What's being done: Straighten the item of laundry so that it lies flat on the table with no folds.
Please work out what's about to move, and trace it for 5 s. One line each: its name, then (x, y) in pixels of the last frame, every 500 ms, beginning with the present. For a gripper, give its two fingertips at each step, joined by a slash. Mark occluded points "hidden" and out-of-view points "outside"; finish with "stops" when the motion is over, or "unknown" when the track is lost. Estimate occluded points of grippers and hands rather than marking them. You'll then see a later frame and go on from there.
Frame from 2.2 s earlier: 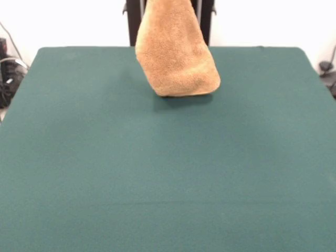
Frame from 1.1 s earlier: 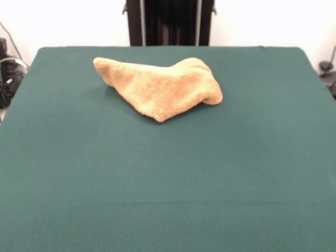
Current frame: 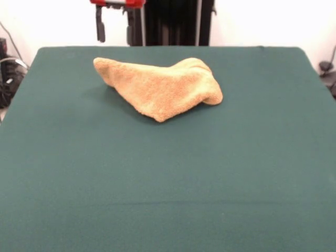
red robot gripper: (102, 41)/(130, 44) (86, 53)/(113, 54) (88, 61)/(115, 61) (95, 64)/(122, 64) (101, 64)/(128, 64) (127, 56)/(156, 56) (135, 50)/(163, 50) (128, 48)/(156, 49) (123, 42)/(152, 44) (120, 37)/(149, 39) (120, 37)/(149, 39)

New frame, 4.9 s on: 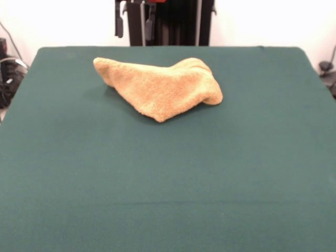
red robot gripper: (120, 37)/(149, 39) (120, 37)/(149, 39) (120, 37)/(149, 39) (120, 37)/(149, 39) (118, 36)/(148, 39) (116, 39)/(145, 42) (120, 51)/(147, 53) (134, 66)/(158, 67) (133, 68)/(157, 69) (131, 67)/(155, 68) (100, 59)/(124, 62)

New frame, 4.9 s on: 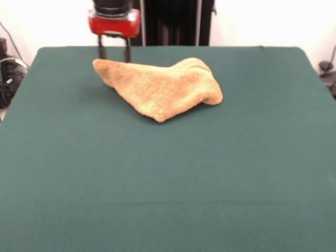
red robot gripper: (103, 60)/(128, 63) (74, 50)/(97, 53) (77, 50)/(101, 53) (84, 52)/(108, 54) (83, 45)/(107, 47) (81, 42)/(106, 44) (78, 40)/(103, 43) (70, 31)/(95, 34) (71, 27)/(96, 30) (70, 22)/(96, 26) (80, 30)/(105, 32)

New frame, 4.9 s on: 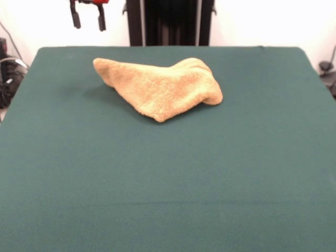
red robot gripper: (78, 28)/(103, 30) (86, 34)/(110, 36) (99, 50)/(122, 51) (111, 59)/(132, 58) (112, 60)/(134, 59) (112, 60)/(133, 59) (106, 53)/(129, 53) (104, 51)/(128, 51) (104, 53)/(127, 53) (103, 56)/(126, 56) (98, 62)/(123, 62)

